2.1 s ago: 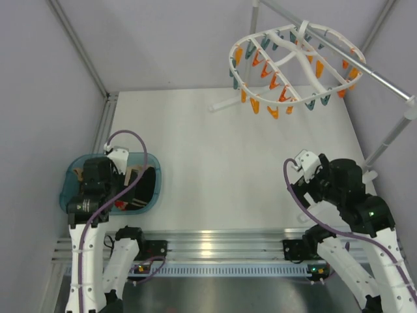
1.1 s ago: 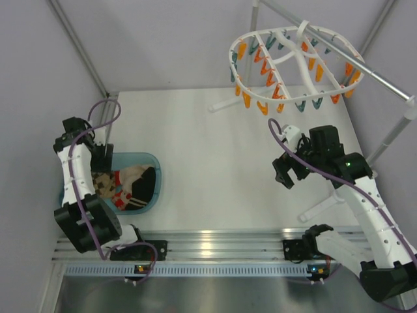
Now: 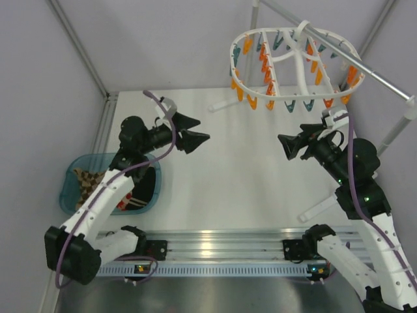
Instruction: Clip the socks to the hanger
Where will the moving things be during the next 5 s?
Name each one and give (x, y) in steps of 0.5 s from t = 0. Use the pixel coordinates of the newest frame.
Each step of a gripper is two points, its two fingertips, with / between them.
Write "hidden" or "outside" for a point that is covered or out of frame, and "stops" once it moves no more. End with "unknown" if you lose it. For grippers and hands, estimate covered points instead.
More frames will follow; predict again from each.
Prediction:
robot's left gripper: (199, 122)/(208, 135) (243, 102)/(251, 111) (239, 101)/(247, 108) (234, 102)/(245, 111) (240, 107)/(252, 120) (248, 97)/(259, 110) (251, 93)/(261, 103) (255, 95)/(261, 102) stops
robot's right gripper: (280, 134)/(301, 124) (283, 134)/(302, 126) (286, 132)/(305, 123) (289, 131)/(309, 121) (284, 132)/(303, 122) (280, 130)/(297, 120) (278, 132)/(292, 121) (277, 128)/(289, 117) stops

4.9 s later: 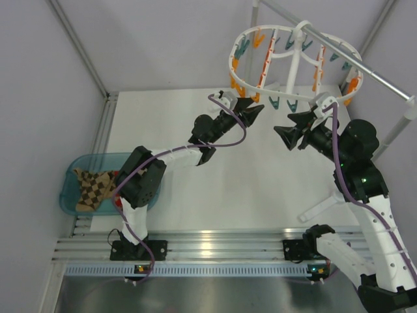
white oval clip hanger: (295, 65) (295, 65) (295, 66) (295, 68) (306, 69) (304, 67) (294, 64) (296, 65) (294, 66) stops
robot's left gripper: (257, 98)/(263, 105) (256, 96)/(263, 103) (260, 101)/(262, 102) (258, 105)/(260, 106) (254, 118)/(256, 119) (255, 119)/(257, 121) (256, 120)/(258, 122) (256, 119)/(258, 121) (250, 119)/(257, 125) (249, 109)/(257, 115) (253, 108)/(255, 110)
robot's right gripper: (276, 125)/(288, 115) (275, 125)/(287, 114) (276, 123)/(287, 113) (269, 115)/(280, 108) (256, 116)/(267, 109) (252, 112)/(264, 110) (251, 110)/(261, 112) (254, 106)/(259, 107) (253, 104)/(258, 104) (251, 102)/(254, 103) (251, 101)/(255, 102)

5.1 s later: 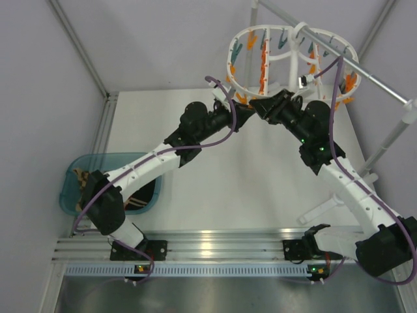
brown argyle sock: (95, 188) (95, 188) (95, 188) (95, 188) (95, 188) (97, 183) (102, 167) (103, 167) (103, 167) (107, 161) (120, 144)
teal plastic basin: (110, 184) (110, 184) (110, 184) (110, 184) (110, 184) (112, 177) (117, 159) stops
robot's left gripper: (253, 108)/(255, 110) (253, 107)/(255, 108) (230, 106)/(242, 113) (153, 125)/(166, 125) (116, 167)/(128, 166) (115, 165)/(130, 161) (126, 141)/(141, 141) (97, 152)/(114, 151) (103, 160)/(118, 159) (111, 156)/(111, 156) (114, 133)/(114, 133)

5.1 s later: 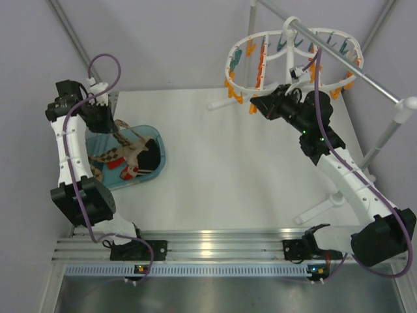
brown argyle sock: (124, 140) (124, 163) (118, 167) (117, 171) (117, 171) (117, 171) (123, 161) (132, 143) (173, 100) (212, 133) (235, 134)
robot's left gripper: (117, 131)/(117, 131) (115, 171)/(115, 171) (98, 180)/(102, 180) (112, 156)/(121, 162) (122, 159)/(129, 171) (126, 165)/(130, 175) (124, 165)/(124, 165) (131, 128)/(131, 128) (171, 86)/(171, 86) (225, 128)/(225, 128) (241, 128)/(241, 128)

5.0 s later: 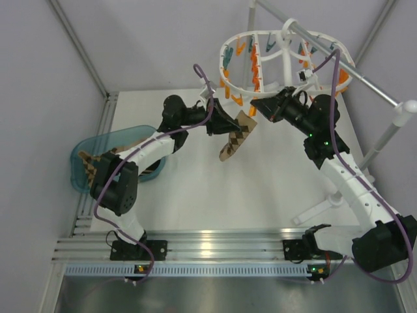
brown argyle sock: (237, 134) (242, 136) (242, 129) (242, 130) (247, 130) (258, 130) (266, 139) (276, 138) (274, 137) (274, 131) (275, 134)
robot's left gripper: (241, 128)/(241, 128) (243, 125)/(243, 125) (244, 120)/(244, 120) (246, 116)/(246, 116) (238, 116)/(241, 125) (234, 105)/(241, 115) (249, 108)/(254, 117) (261, 109)/(266, 119) (266, 109)/(270, 114) (265, 112)/(266, 113) (260, 115)/(261, 117)
robot's right gripper: (252, 101)/(253, 101) (252, 101)/(252, 101) (251, 101)/(252, 101) (246, 105)/(252, 102) (250, 105)/(257, 103) (255, 110)/(266, 107) (261, 116)/(278, 111) (268, 124)/(286, 117) (272, 128)/(289, 121) (273, 118)/(284, 113) (262, 116)/(271, 112)

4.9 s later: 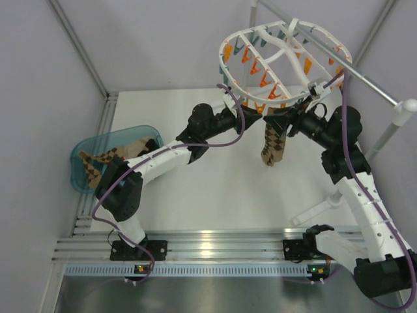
brown argyle sock: (274, 136) (278, 129) (278, 134) (274, 130) (270, 137) (273, 133) (277, 139) stops
robot's left gripper: (261, 113)/(262, 115) (260, 118)/(261, 119) (261, 119)/(261, 119) (261, 114)/(268, 123) (265, 110)/(273, 118) (268, 109)/(271, 112) (268, 113)/(271, 116) (264, 113)/(270, 119) (261, 111)/(267, 117) (265, 115)/(266, 118) (265, 116)/(267, 119)
robot's right gripper: (265, 116)/(274, 110) (266, 111)/(270, 110) (270, 107)/(274, 106) (270, 109)/(274, 108) (271, 109)/(276, 108) (268, 110)/(273, 109) (265, 110)/(270, 109) (266, 109)/(266, 109) (265, 110)/(265, 110) (264, 111)/(265, 111) (262, 115)/(275, 110)

